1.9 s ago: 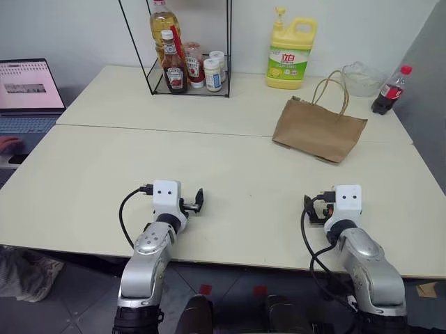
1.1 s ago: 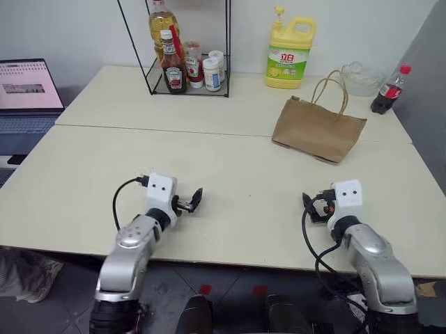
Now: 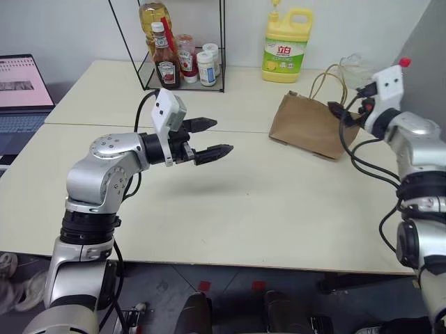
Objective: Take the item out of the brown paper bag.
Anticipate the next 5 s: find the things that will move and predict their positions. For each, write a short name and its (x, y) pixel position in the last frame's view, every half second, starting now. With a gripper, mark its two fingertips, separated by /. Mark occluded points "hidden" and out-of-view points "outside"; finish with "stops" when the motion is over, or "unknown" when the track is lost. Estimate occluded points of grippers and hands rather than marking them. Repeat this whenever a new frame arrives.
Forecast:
brown paper bag: (316, 122) (316, 122) (313, 122) (307, 122) (282, 124) (245, 120) (219, 124) (212, 133) (214, 140) (222, 145) (225, 145)
left gripper: (233, 147)/(217, 122) (234, 145)/(217, 120) (234, 144)/(216, 118) (233, 141)/(215, 115) (222, 164)/(202, 142) (208, 173)/(184, 156) (201, 176)/(174, 163) (200, 178)/(172, 166) (204, 178)/(175, 167) (205, 180)/(178, 167) (206, 174)/(182, 159)
right gripper: (328, 103)/(358, 90) (302, 104)/(331, 88) (304, 93)/(313, 88) (298, 91)/(302, 88) (267, 84)/(270, 81) (226, 71)/(228, 68) (196, 73)/(198, 70) (187, 86)/(189, 82) (188, 96)/(191, 92) (204, 118)/(210, 108) (230, 134)/(242, 108)

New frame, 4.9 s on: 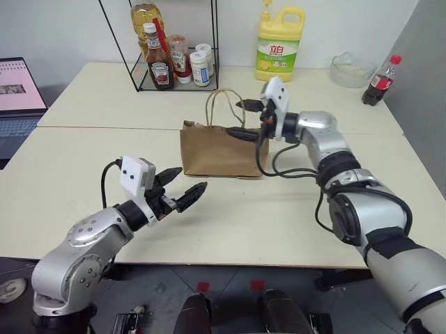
brown paper bag: (224, 145) (229, 145) (232, 147) (226, 162) (225, 182) (226, 194) (226, 194) (226, 194) (226, 192) (228, 182) (230, 173)
left gripper: (207, 182)/(183, 168) (202, 141)/(179, 122) (200, 113)/(181, 89) (210, 144)/(202, 117) (209, 182)/(205, 152) (202, 213)/(208, 179) (200, 245)/(218, 210) (213, 243)/(226, 217) (228, 214)/(232, 203) (232, 180)/(232, 176) (231, 163)/(230, 159)
right gripper: (225, 130)/(236, 104) (249, 149)/(267, 126) (269, 165)/(294, 146) (278, 169)/(303, 153) (289, 169)/(314, 154) (287, 180)/(309, 160) (279, 197)/(297, 171) (280, 200)/(296, 174) (285, 219)/(296, 189) (277, 239)/(280, 205) (255, 243)/(252, 210)

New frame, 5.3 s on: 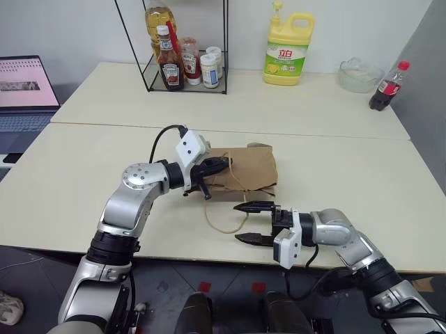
brown paper bag: (231, 173) (231, 173) (236, 169) (242, 169) (237, 173) (239, 168) (241, 165) (241, 165) (240, 164) (242, 166) (244, 167)
orange soda bottle: hidden hidden hidden hidden (233, 176) (237, 172) (239, 169) (239, 169) (238, 168) stops
left gripper: (231, 163)/(231, 159) (231, 163)/(231, 159) (231, 142)/(230, 139) (227, 120)/(225, 116) (220, 95)/(217, 90) (221, 100)/(219, 96) (223, 105)/(221, 101) (224, 105)/(222, 101) (224, 104)/(222, 101) (226, 104)/(224, 101) (229, 105)/(227, 102)
right gripper: (235, 236)/(233, 207) (233, 222)/(233, 219) (237, 231)/(237, 228) (239, 237)/(239, 234) (240, 248)/(241, 245) (259, 238)/(260, 215) (264, 214)/(267, 182) (215, 142)/(220, 138) (206, 149)/(210, 146) (223, 161)/(235, 153) (232, 183)/(243, 161)

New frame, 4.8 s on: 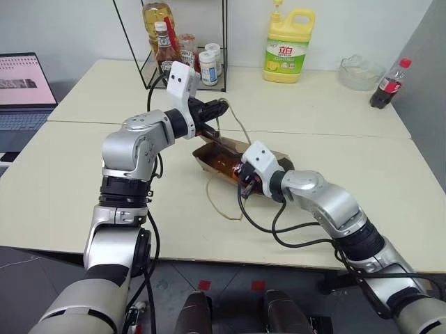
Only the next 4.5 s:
brown paper bag: (242, 166) (246, 168) (245, 168) (242, 166) (239, 164) (253, 159) (255, 156) (256, 155) (254, 155) (252, 155)
orange soda bottle: (236, 169) (233, 173) (233, 173) (232, 169) (231, 164) (239, 157) (311, 43) (346, 155) (342, 167) (340, 172)
left gripper: (229, 106)/(226, 102) (230, 105)/(228, 102) (233, 104)/(231, 101) (231, 104)/(229, 100) (229, 103)/(227, 100) (222, 110)/(220, 106) (222, 111)/(220, 108) (222, 112)/(220, 109) (221, 112)/(219, 109) (219, 113)/(217, 109)
right gripper: (231, 181)/(245, 161) (233, 185)/(240, 160) (231, 187)/(238, 158) (229, 184)/(235, 153) (226, 180)/(233, 148) (233, 175)/(243, 138) (292, 59)/(328, 38) (337, 165)/(358, 147) (331, 176)/(353, 155) (324, 173)/(346, 157)

